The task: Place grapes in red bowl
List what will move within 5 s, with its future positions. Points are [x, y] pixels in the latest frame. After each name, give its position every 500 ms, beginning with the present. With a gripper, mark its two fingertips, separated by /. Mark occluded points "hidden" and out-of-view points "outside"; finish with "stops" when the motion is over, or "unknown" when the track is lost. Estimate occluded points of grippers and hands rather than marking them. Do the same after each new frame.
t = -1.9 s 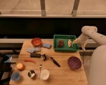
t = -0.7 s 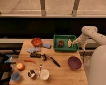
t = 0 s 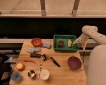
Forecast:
bunch of dark red grapes: [61, 44] [61, 44] [61, 44] [61, 44] [61, 44] [61, 44] [61, 44] [61, 44] [61, 43] [61, 41] [61, 40]
robot's right gripper: [74, 43]/[84, 49] [71, 44]/[81, 48] [65, 42]/[75, 45] [59, 41]/[69, 43] [56, 41]/[64, 44] [56, 39]/[64, 42] [57, 39]/[66, 42] [59, 40]/[66, 43] [61, 42]/[64, 43] [63, 42]/[63, 42] [63, 37]/[63, 38]

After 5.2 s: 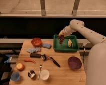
bunch of dark red grapes: [61, 39] [53, 38] [45, 39] [43, 40] [42, 39] [36, 38] [33, 37] [33, 37] [32, 36] stops
robot's right gripper: [62, 35]/[62, 36] [53, 34]/[54, 34] [43, 36]/[44, 36] [43, 36]/[44, 36] [43, 35]/[44, 35] [35, 33]/[36, 33] [33, 34]/[33, 34] [32, 34]/[33, 34] [31, 32]/[34, 32] stops

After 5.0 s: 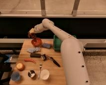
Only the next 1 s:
bunch of dark red grapes: [32, 36] [33, 37] [34, 41]
robot's right gripper: [31, 32]/[34, 33] [29, 32]/[36, 33] [28, 32]/[37, 32]

